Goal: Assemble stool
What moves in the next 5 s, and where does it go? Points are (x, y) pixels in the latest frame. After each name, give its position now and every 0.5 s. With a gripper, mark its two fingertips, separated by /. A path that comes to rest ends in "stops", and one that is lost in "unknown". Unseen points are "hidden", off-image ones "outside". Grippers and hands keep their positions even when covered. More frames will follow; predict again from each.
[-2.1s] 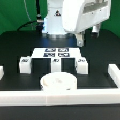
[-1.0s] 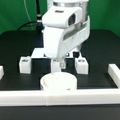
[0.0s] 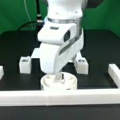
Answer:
round white stool seat: (59, 83) (58, 83) (58, 83) (68, 83) (78, 83) (92, 83) (100, 82) stops
gripper: (61, 78)/(70, 68) (59, 82)/(68, 72) (62, 79)/(65, 75) (63, 77)/(64, 77) (77, 77)/(77, 77) (97, 76)/(98, 76) (105, 76)/(105, 76) (104, 77)/(106, 74) (101, 71)/(109, 61) (77, 68)/(85, 59) (74, 68)/(83, 58)

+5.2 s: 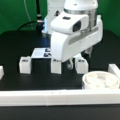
white stool leg with tags: (82, 65) (82, 65) (82, 65) (82, 65) (82, 65) (82, 65) hidden hidden hidden hidden (95, 51)
gripper: (72, 67)/(86, 60) (72, 65)/(91, 61) (75, 64)/(96, 62) (75, 62)/(95, 61) (72, 61)/(92, 60) (71, 63)/(90, 62) (72, 65)/(91, 64) (78, 66)/(87, 66) (82, 57)/(92, 57) (84, 55)/(94, 54) (90, 51)/(101, 50)

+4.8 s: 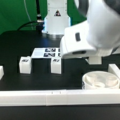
white stool leg with tags: (94, 57) (98, 48) (104, 48) (110, 48) (111, 51) (112, 52) (114, 55) (115, 60) (113, 61) (114, 63) (114, 64)
gripper: (89, 56)/(99, 55) (92, 52)/(103, 51) (97, 50)/(108, 49) (104, 46)/(116, 45) (105, 49)/(117, 47) (108, 50)/(119, 49) (109, 51)/outside (112, 56)/outside (109, 57)/(118, 55) (110, 60)/(119, 58) (110, 61)/(119, 60)

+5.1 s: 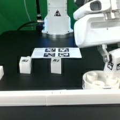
white stool leg with tags: (114, 65) (115, 66) (115, 67) (115, 67) (115, 67) (115, 67) (115, 67) (115, 67) (115, 67) (116, 67) (116, 67)
gripper: (110, 61)/(119, 60) (106, 61)/outside (108, 50)/outside (106, 52)/outside (109, 53)/outside (113, 58)/outside (117, 58)/(117, 51) outside/(113, 55) outside/(109, 56) outside/(113, 58) (117, 61)/(116, 58)

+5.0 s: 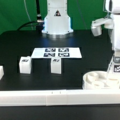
white stool leg with tags: (116, 67) (116, 68) (115, 68) (114, 69) (112, 69) (111, 69) (111, 69) (112, 68) (111, 68) stops
gripper: (117, 61)/(116, 58) (115, 62)/(119, 58) (111, 61)/outside (108, 61)/outside (106, 60)/(119, 60) (107, 60)/(119, 61) (111, 59)/(118, 61) (115, 59)/(116, 62) (117, 56)/(118, 61) (115, 51)/outside (113, 48)/outside

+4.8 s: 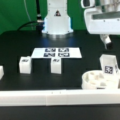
gripper: (111, 50)/outside (111, 49)/outside (107, 52)/outside (107, 55)/outside (110, 58)/outside (111, 60)/(117, 53) (109, 67)/(114, 59) (107, 68)/(112, 61) (107, 66)/(112, 62) (106, 66)/(117, 63) (106, 64)/(119, 64)

